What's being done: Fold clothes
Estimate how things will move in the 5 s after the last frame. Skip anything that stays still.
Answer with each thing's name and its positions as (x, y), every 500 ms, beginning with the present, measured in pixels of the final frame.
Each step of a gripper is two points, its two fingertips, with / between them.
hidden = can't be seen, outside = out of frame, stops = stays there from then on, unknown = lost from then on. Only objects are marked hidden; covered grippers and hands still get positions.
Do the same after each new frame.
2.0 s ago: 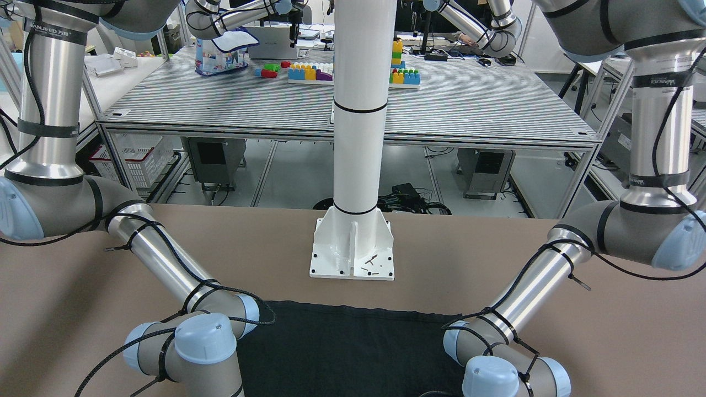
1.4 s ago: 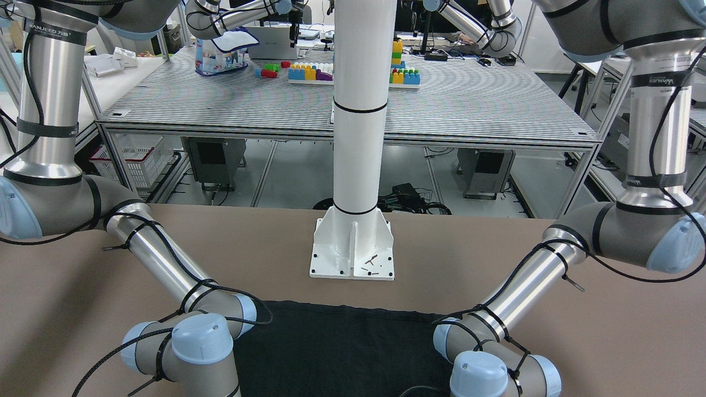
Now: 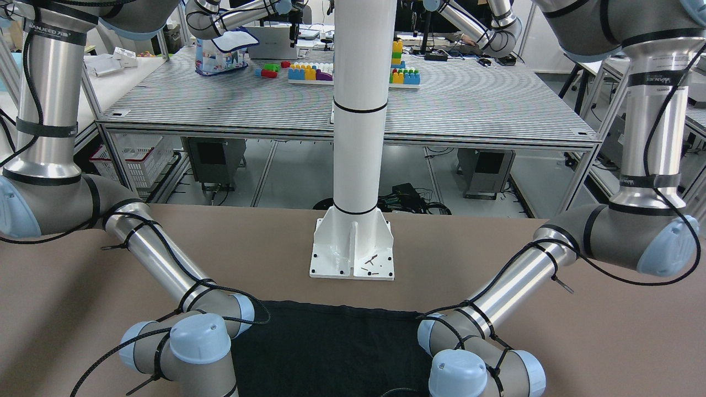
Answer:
left gripper: outside outside outside outside (259, 380)/(228, 383) (252, 350)/(225, 355) (245, 320)/(221, 327) (250, 310)/(227, 316) (257, 304)/(234, 308) (261, 299)/(240, 303) (255, 302)/(240, 305)
right gripper: outside outside outside outside (468, 383)/(504, 387) (456, 359)/(488, 366) (444, 334)/(472, 346) stops

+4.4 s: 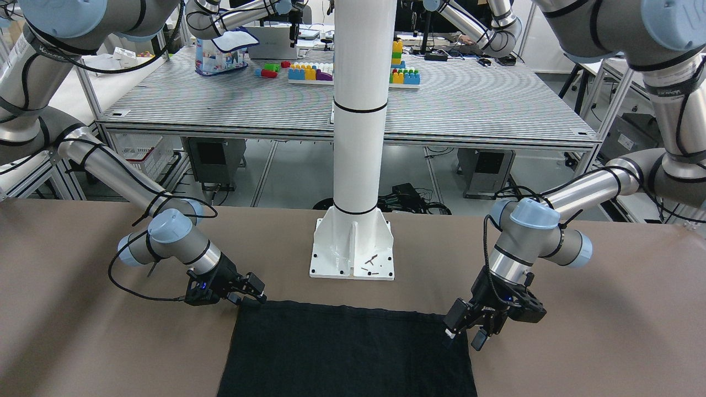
dark garment: (347, 355) (347, 355) (347, 355) (347, 355) (347, 355) (347, 355) (347, 355) (347, 355) (350, 349) (353, 343) (352, 334)
left gripper: (263, 299)/(239, 302) (257, 301)/(240, 304) (251, 304)/(241, 306) (247, 306)/(242, 308) (246, 307)/(242, 309) (246, 309)/(242, 311) (246, 309)/(242, 311) (247, 309)/(243, 311) (251, 295)/(247, 298) (254, 281)/(251, 284) (252, 263)/(249, 266)
right gripper: (449, 335)/(477, 348) (446, 332)/(474, 345) (442, 328)/(471, 342) (441, 325)/(470, 337) (442, 321)/(471, 329) (443, 317)/(473, 321) (445, 317)/(470, 321) (448, 318)/(465, 323) (450, 299)/(462, 304) (452, 279)/(459, 283) (450, 257)/(454, 261)

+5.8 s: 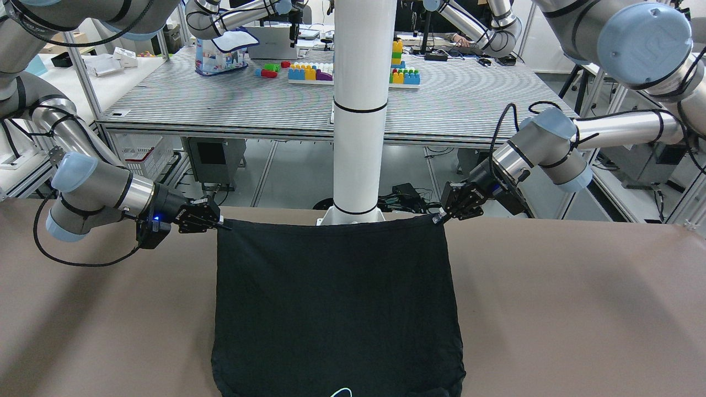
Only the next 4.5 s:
dark garment: (336, 312) (339, 317) (342, 326) (345, 341) (346, 360) (353, 371) (358, 382) (356, 385) stops
left gripper: (227, 225)/(226, 228) (229, 250)/(227, 254) (232, 274)/(229, 279) (231, 303)/(227, 308) (213, 346)/(208, 352) outside outside outside outside outside
right gripper: (435, 219)/(438, 223) (453, 241)/(457, 244) (471, 264)/(474, 267) (484, 291)/(487, 295) (486, 320)/(491, 324) outside outside outside outside outside

